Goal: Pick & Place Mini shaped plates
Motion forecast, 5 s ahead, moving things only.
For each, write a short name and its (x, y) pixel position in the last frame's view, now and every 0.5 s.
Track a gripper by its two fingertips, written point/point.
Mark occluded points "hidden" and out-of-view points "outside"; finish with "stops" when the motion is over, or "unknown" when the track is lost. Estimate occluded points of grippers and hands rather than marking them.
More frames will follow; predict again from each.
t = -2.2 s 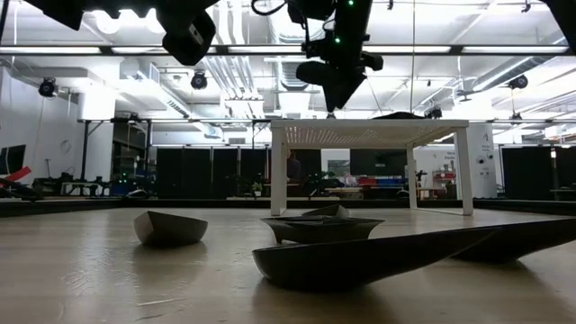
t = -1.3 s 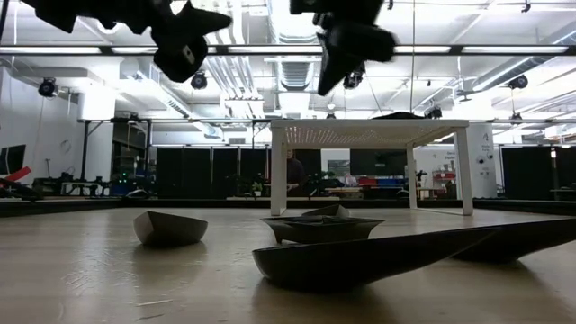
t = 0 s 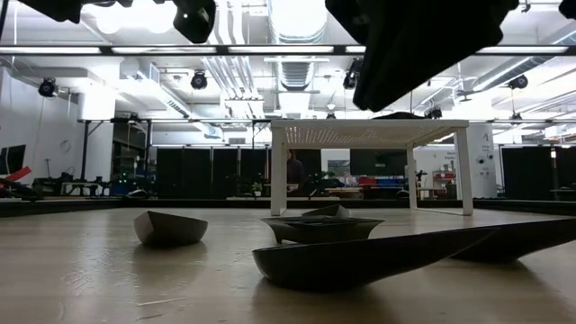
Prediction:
dark flared mini plate: (322, 231) (322, 231) (322, 231) (322, 231) (322, 231) (320, 229) (312, 191) (333, 107) (343, 76) (345, 70) (339, 80)
robot's right gripper: (373, 103)/(366, 102) (361, 127)/(346, 123) (349, 201)/(335, 189) (356, 230)/(342, 218) (350, 232)/(342, 224) (342, 227)/(342, 227) (337, 182)/(337, 182) (346, 104)/(346, 104) (360, 51)/(360, 51) (358, 68)/(358, 68) (340, 75)/(339, 75)

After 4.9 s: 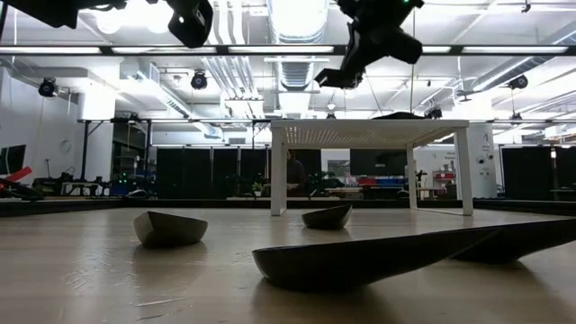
dark flared mini plate: (338, 79) (342, 84) (346, 92) (350, 99) (350, 107) (347, 112) (346, 115) stops
robot's right gripper: (342, 74)/(342, 74) (337, 78)/(337, 78) (343, 73)/(343, 73) (352, 79)/(352, 79) (346, 101)/(346, 101) (341, 109)/(341, 109) (337, 111)/(337, 111) stops

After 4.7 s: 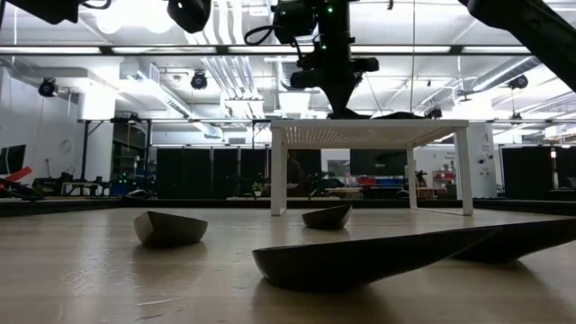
robot's right gripper: (339, 115)/(339, 115) (338, 113)/(338, 113) (342, 111)/(342, 111) (345, 115)/(345, 115) (343, 115)/(349, 113) (343, 115)/(352, 111) (337, 110)/(347, 107) (316, 95)/(317, 95) (295, 76)/(295, 76) (291, 67)/(291, 67) (334, 32)/(334, 32)

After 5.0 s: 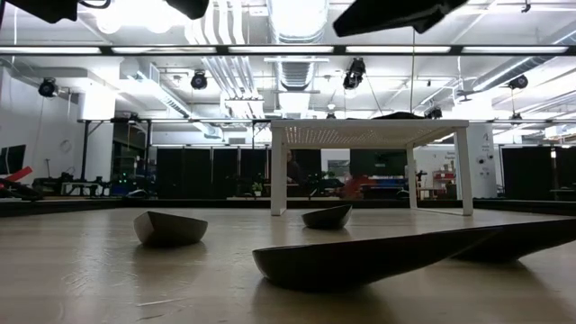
robot's left gripper: outside outside outside outside outside outside outside (177, 29)/outside (58, 108)/(40, 70) outside outside
robot's right gripper: (334, 32)/(334, 32) (365, 13)/(365, 13) (367, 20)/(367, 20) (367, 19)/(367, 19) (371, 11)/(371, 11) (387, 5)/(387, 5) (395, 25)/(395, 25) (401, 48)/(400, 49) (399, 57)/(399, 57) (394, 59)/(394, 59) (388, 45)/(388, 45)

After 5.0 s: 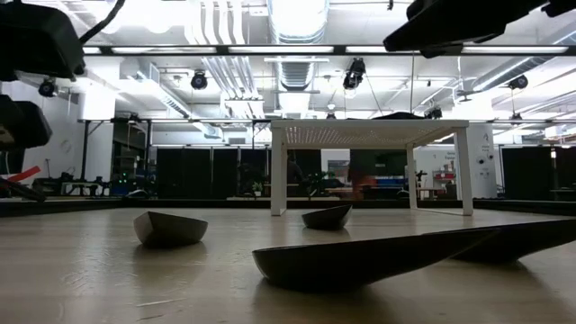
dark square mini plate: hidden hidden hidden hidden hidden (110, 82) (178, 44) (207, 31) (228, 29) (252, 23) (276, 17)
robot's left gripper: outside outside outside outside outside (58, 111)/(58, 111) (169, 41)/(169, 41) (193, 25)/(193, 25) (208, 29)/(208, 29) (244, 21)/(244, 21) (271, 8)/(271, 8)
robot's right gripper: (388, 45)/(388, 45) (386, 40)/(386, 40) (386, 40)/(386, 40) (385, 40)/(385, 40) (383, 42)/(383, 42) (382, 39)/(382, 39) (371, 22)/(371, 22) (358, 12)/(358, 12) (345, 10)/(345, 10) (324, 10)/(329, 22) (316, 28)/(320, 35)

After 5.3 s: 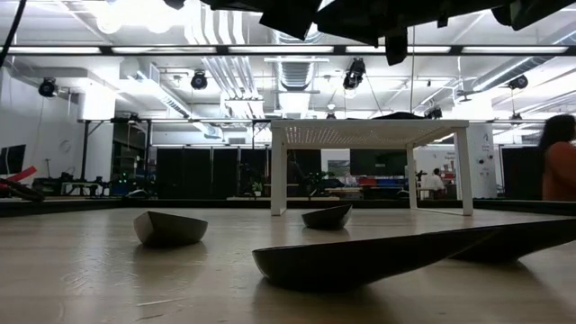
dark square mini plate: (291, 14) (292, 15) (296, 13) (295, 13) (296, 14) (308, 16) (322, 18) (347, 28) (354, 52) (352, 80) (350, 102)
robot's left gripper: (272, 7)/(272, 7) (274, 10)/(274, 10) (280, 6)/(280, 6) (277, 9)/(277, 9) (278, 8)/(278, 8) (284, 3)/(292, 0) (283, 0)/outside (288, 7)/outside (283, 23)/(298, 16) stops
robot's right gripper: (315, 21)/(318, 26) (313, 19)/(317, 25) (313, 19)/(316, 24) (313, 19)/(316, 24) (314, 22)/(314, 22) (320, 21)/(320, 21) (336, 22)/(336, 22) (360, 31)/(360, 31) (364, 49)/(364, 49) (364, 78)/(364, 78) (359, 99)/(359, 99)

